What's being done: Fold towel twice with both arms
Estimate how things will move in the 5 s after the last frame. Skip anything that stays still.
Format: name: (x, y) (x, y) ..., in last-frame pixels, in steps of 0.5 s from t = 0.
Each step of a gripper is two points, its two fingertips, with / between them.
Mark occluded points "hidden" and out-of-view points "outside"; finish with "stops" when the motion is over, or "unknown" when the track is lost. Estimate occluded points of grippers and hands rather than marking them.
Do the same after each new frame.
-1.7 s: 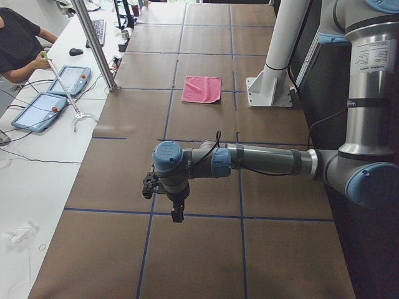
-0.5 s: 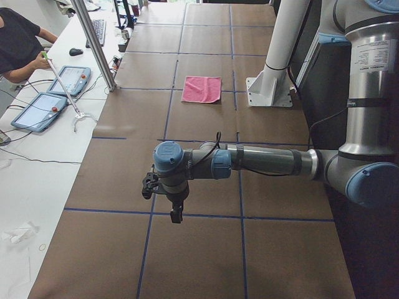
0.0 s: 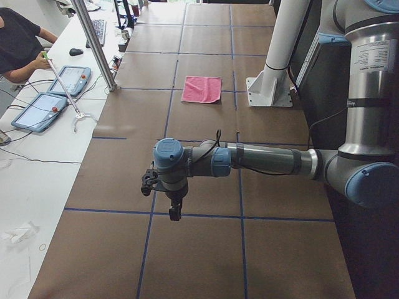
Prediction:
robot's left gripper: (179, 218)/(183, 195) (177, 207)/(182, 185) (176, 187)/(181, 167) (183, 148)/(185, 131) (200, 113)/(197, 99) (208, 103)/(205, 91) (209, 102)/(206, 90) (209, 102)/(205, 89) (209, 101)/(205, 89) (212, 101)/(208, 89) (217, 102)/(212, 91)
robot's right gripper: (210, 3)/outside (206, 11)/(205, 7) (203, 31)/(204, 28) (208, 50)/(211, 46) (217, 68)/(221, 63) (217, 77)/(222, 72) (216, 80)/(221, 75) (219, 80)/(222, 77) (220, 79)/(221, 78) (221, 77)/(221, 77) (221, 75)/(221, 75)

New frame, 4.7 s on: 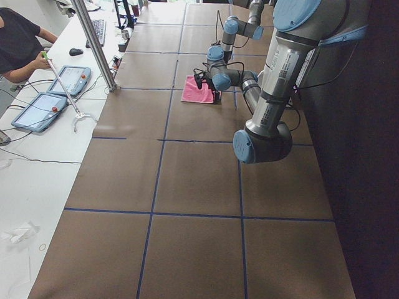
robot's left gripper: (215, 101)/(210, 89) (218, 103)/(214, 93) (220, 103)/(217, 97) (220, 102)/(218, 98) (220, 102)/(219, 100) (219, 99)/(219, 99) (222, 92)/(222, 92) (220, 90)/(220, 90) (206, 89)/(206, 89) (194, 93)/(194, 92) (192, 96)/(192, 96)
robot's right gripper: (221, 76)/(221, 76) (220, 75)/(220, 75) (220, 74)/(220, 74) (220, 74)/(220, 74) (219, 74)/(219, 74) (219, 74)/(219, 74) (222, 72)/(222, 72) (218, 69)/(218, 69) (203, 68)/(203, 68) (193, 70)/(193, 70) (190, 71)/(190, 71)

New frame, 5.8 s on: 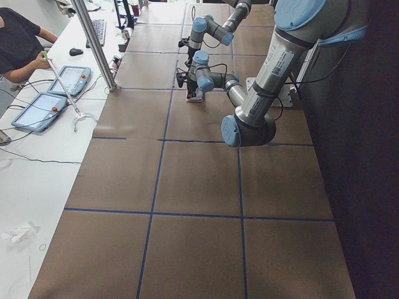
robot's left gripper: (188, 98)/(188, 97) (188, 98)/(187, 91) (186, 95)/(184, 87) (185, 94)/(183, 86) (190, 97)/(187, 89) (201, 99)/(197, 91) (205, 102)/(201, 94) (204, 102)/(202, 98) (204, 101)/(203, 99) (202, 97)/(202, 97) (198, 86)/(198, 86)
robot's right gripper: (190, 72)/(190, 72) (189, 73)/(193, 70) (195, 75)/(201, 71) (199, 77)/(204, 72) (197, 72)/(203, 68) (191, 64)/(199, 60) (191, 63)/(199, 59) (191, 63)/(199, 59) (191, 63)/(199, 59) (191, 63)/(199, 58) (191, 53)/(199, 49)

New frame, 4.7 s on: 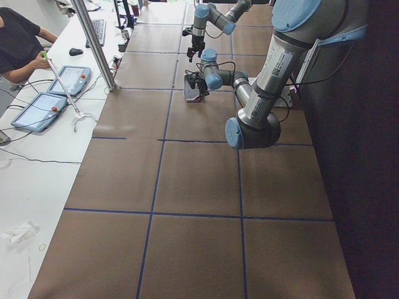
pink and grey towel: (194, 88) (193, 85) (193, 81) stops
robot's left gripper: (201, 95)/(200, 95) (197, 81)/(197, 81) (198, 71)/(198, 71) (197, 66)/(197, 66) (196, 65)/(195, 58) (193, 70)/(191, 58) (185, 87)/(186, 75) (177, 106)/(180, 93) (165, 130)/(173, 117) (155, 165)/(166, 151) (155, 201)/(168, 184)
robot's right gripper: (191, 61)/(199, 57) (191, 49)/(199, 45) (192, 43)/(199, 39) (192, 42)/(200, 37) (193, 40)/(201, 36) (194, 39)/(201, 35) (194, 36)/(201, 32) (194, 29)/(199, 24) (194, 20)/(196, 15) (197, 12)/(197, 7) (203, 6)/(201, 1)

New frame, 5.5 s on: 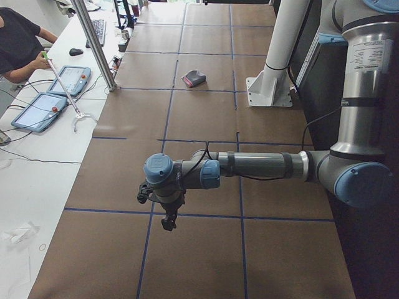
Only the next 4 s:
robot's left gripper: (174, 226)/(182, 204) (174, 226)/(180, 203) (173, 224)/(179, 202) (173, 218)/(178, 196) (176, 214)/(180, 191) (179, 214)/(183, 192) stops

